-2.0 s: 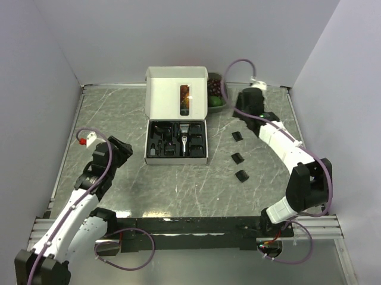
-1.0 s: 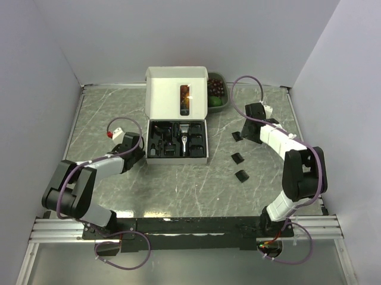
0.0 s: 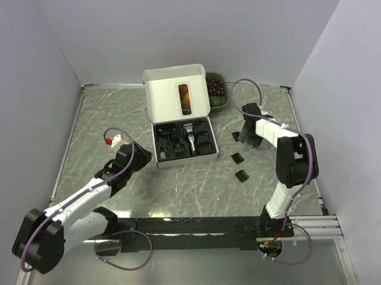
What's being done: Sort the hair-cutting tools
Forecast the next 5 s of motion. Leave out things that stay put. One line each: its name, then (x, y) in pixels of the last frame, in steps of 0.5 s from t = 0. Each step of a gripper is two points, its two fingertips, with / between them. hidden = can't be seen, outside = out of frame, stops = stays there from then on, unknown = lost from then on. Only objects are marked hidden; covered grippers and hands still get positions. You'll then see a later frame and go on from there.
robot's left gripper: (143, 159)/(150, 153) (140, 163)/(150, 156) (141, 163)/(151, 156) (140, 164)/(150, 157) (139, 165)/(149, 158) (139, 164)/(149, 158) (144, 166)/(154, 160) (147, 172)/(157, 167) stops
robot's right gripper: (245, 142)/(254, 147) (240, 143)/(250, 147) (238, 140)/(246, 146) (234, 137)/(242, 142) (225, 133)/(234, 138) (230, 122)/(244, 121) (227, 121)/(240, 111) (229, 130)/(236, 118) (231, 135)/(237, 123) (234, 137)/(240, 125) (236, 136)/(241, 126)

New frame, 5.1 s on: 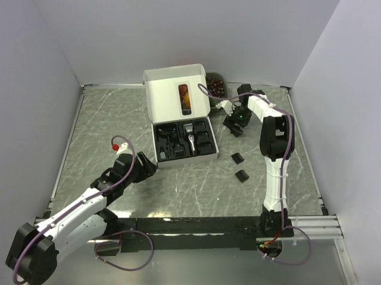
black clipper guide comb: (236, 131) (235, 130) (235, 130) (235, 130) (235, 123) (224, 118) (218, 121) (219, 120) (219, 120) (218, 123) (217, 127)
robot's left gripper: (145, 171)/(156, 167) (145, 172)/(156, 167) (145, 172)/(156, 168) (144, 174)/(155, 169) (144, 168)/(155, 163) (148, 166)/(159, 161) (148, 157)/(157, 152) (149, 156)/(155, 153) (155, 153)/(155, 153) (151, 157)/(151, 157) (156, 158)/(156, 158)
robot's right gripper: (235, 137)/(241, 125) (233, 133)/(238, 122) (233, 135)/(237, 125) (233, 134)/(236, 127) (233, 125)/(237, 118) (218, 119)/(224, 111) (216, 120)/(222, 113) (216, 119)/(222, 112) (215, 120)/(222, 112) (212, 124)/(218, 116) (211, 128)/(218, 120)

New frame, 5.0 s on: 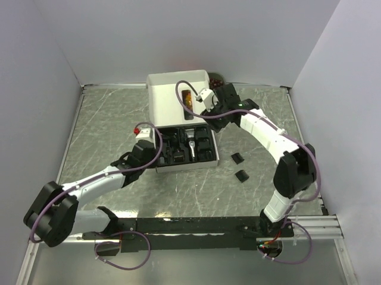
open white hair clipper kit box: (182, 122) (200, 131) stops
black clipper guide comb: (217, 128) (218, 134) (216, 139) (215, 141) (216, 143) stops
robot's left gripper: (156, 158)/(156, 158) (166, 161)/(166, 161) (149, 158)/(156, 157) (147, 159)/(154, 157) (148, 161)/(155, 160) stops
robot's right gripper: (211, 128)/(218, 120) (213, 137)/(219, 127) (214, 143)/(216, 133) (213, 145)/(215, 135) (214, 148)/(216, 139) (214, 150)/(216, 141) (214, 149)/(217, 140) (215, 149)/(217, 140) (215, 149)/(218, 139) (216, 146)/(220, 134) (211, 138)/(211, 137)

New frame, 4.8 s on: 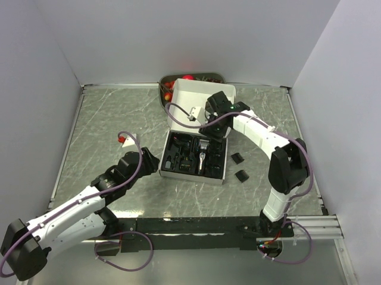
robot's right gripper: (213, 140)/(216, 132) (214, 138)/(214, 138) (214, 145)/(214, 145) (215, 143)/(215, 143) (216, 144)/(216, 144) (221, 136)/(221, 136) (240, 136)/(240, 136) (238, 164)/(238, 164) (233, 164)/(233, 164) (234, 161)/(234, 161) (238, 154)/(238, 154)

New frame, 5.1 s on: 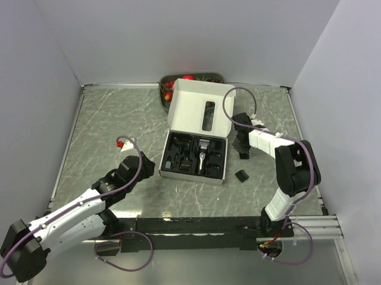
robot's left gripper: (150, 164)/(154, 163) (150, 163)/(153, 162) (150, 164)/(154, 163) (151, 164)/(154, 163) (152, 164)/(155, 163) (152, 162)/(155, 162) (156, 171)/(161, 170) (159, 173)/(164, 173) stops
robot's right gripper: (240, 150)/(240, 150) (244, 146)/(244, 146) (238, 142)/(238, 142) (237, 148)/(237, 148) (245, 150)/(245, 150) (245, 141)/(247, 142) (239, 140)/(254, 137) (250, 146)/(261, 137) (247, 159)/(255, 150) (244, 159)/(253, 149) (244, 161)/(252, 150)

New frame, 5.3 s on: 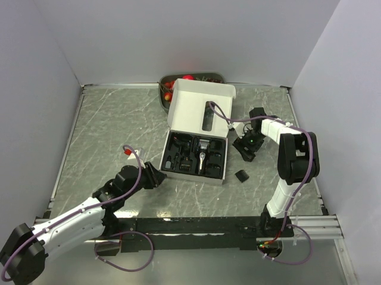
black clipper guide comb: (249, 156) (250, 155) (239, 148) (222, 147) (215, 152) (214, 155) stops
robot's right gripper: (244, 160)/(252, 151) (245, 158)/(251, 151) (244, 142)/(249, 132) (220, 150)/(223, 139) (212, 157)/(213, 148) (212, 160)/(213, 151) (213, 162)/(214, 152) (212, 163)/(214, 152) (213, 156)/(216, 144) (217, 148)/(217, 148) (212, 158)/(212, 158)

